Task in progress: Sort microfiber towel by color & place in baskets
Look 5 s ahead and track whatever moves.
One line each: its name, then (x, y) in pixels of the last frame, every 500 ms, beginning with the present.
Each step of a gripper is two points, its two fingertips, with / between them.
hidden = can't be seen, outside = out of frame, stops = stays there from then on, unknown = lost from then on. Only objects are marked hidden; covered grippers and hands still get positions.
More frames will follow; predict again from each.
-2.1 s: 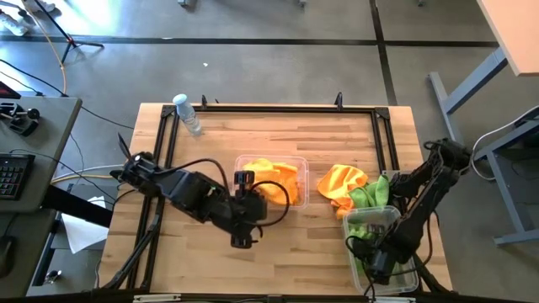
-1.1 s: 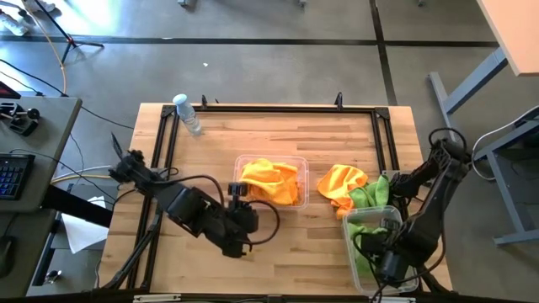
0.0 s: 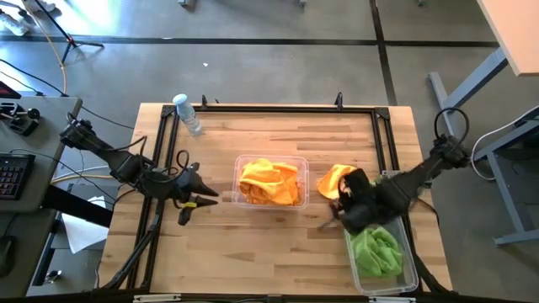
orange microfiber towel: (341, 187) (341, 187) (341, 187) (340, 187) (341, 182) (336, 159) (312, 138) (287, 146) (278, 148) (280, 145) (273, 141)
robot's left gripper: (218, 197)/(218, 203) (218, 196)/(217, 202) (217, 168)/(217, 174) (213, 153)/(214, 158) (212, 150)/(214, 155) (213, 150)/(215, 154) (219, 141)/(224, 151) (244, 122)/(251, 134) (273, 130)/(277, 143) (275, 132)/(277, 138) (268, 137)/(268, 138)
robot's right gripper: (343, 197)/(350, 194) (352, 180)/(359, 178) (354, 175)/(360, 173) (350, 184)/(356, 181) (346, 176)/(346, 176) (347, 144)/(347, 144) (325, 125)/(325, 125) (286, 133)/(286, 133) (274, 131)/(274, 131) (273, 129)/(274, 129) (287, 127)/(289, 122)

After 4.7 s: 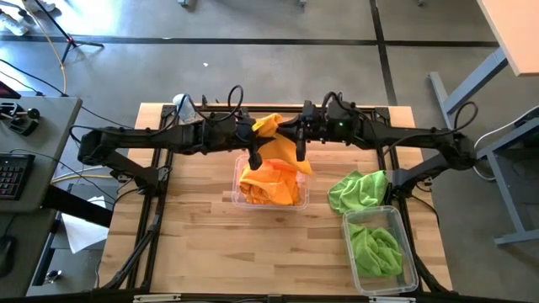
orange microfiber towel: (280, 144) (268, 139) (250, 138) (265, 163) (277, 183) (275, 183) stops
robot's left gripper: (275, 134)/(276, 135) (262, 135)/(262, 135) (246, 130)/(246, 130) (265, 154)/(265, 154) (269, 173)/(269, 173) (277, 182)/(277, 182) (279, 187)/(279, 187) (277, 185)/(280, 189) (273, 177)/(278, 186) (267, 172)/(270, 182) (265, 172)/(268, 183)
robot's right gripper: (274, 129)/(275, 127) (304, 130)/(308, 126) (344, 154)/(345, 153) (347, 160)/(347, 160) (349, 167)/(349, 167) (349, 170)/(349, 170) (350, 171)/(350, 171) (350, 169)/(350, 169) (345, 170)/(345, 170) (302, 173)/(302, 173) (279, 184)/(279, 184)

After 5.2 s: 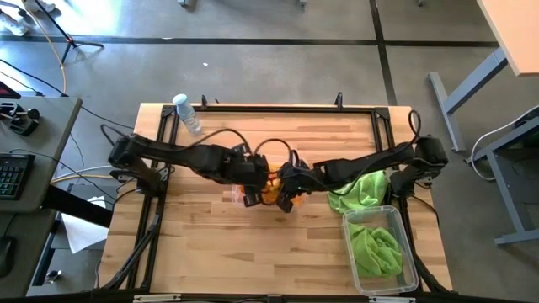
green microfiber towel: (358, 192) (358, 192) (358, 192) (358, 192) (358, 192) (357, 193) (357, 196) (362, 210) (368, 223) (383, 242) (378, 243)
robot's left gripper: (259, 170)/(262, 181) (236, 162)/(240, 172) (222, 157)/(226, 168) (221, 157)/(225, 167) (212, 152)/(214, 163) (199, 153)/(202, 162) stops
robot's right gripper: (277, 188)/(277, 188) (280, 185)/(280, 185) (304, 170)/(304, 170) (348, 175)/(348, 175) (353, 191)/(359, 190) (350, 197)/(362, 197) (350, 192)/(352, 191) (346, 161)/(347, 161) (357, 190)/(357, 190) (389, 245)/(389, 245) (373, 247)/(373, 247)

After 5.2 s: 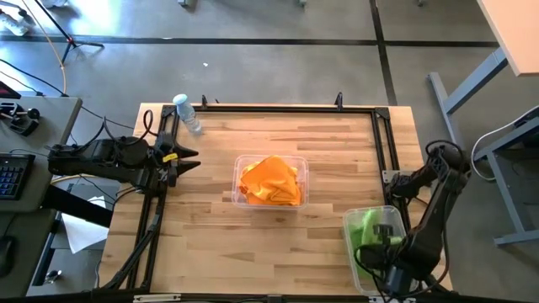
robot's right gripper: (372, 257)/(372, 257) (368, 271)/(368, 271) (371, 271)/(371, 267) (379, 265)/(379, 260) (374, 244)/(374, 243) (351, 188)/(351, 188) (348, 177)/(348, 177) (317, 184)/(317, 184) (303, 174)/(303, 174) (327, 169)/(327, 169) (336, 170)/(336, 170)

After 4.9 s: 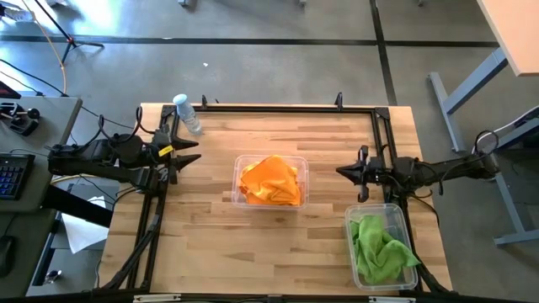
robot's left gripper: (200, 145)/(202, 155) (200, 145)/(202, 155) (200, 145)/(202, 155) (200, 143)/(202, 155) (210, 158)/(210, 170) (210, 173)/(210, 179) (211, 180)/(211, 180) stops

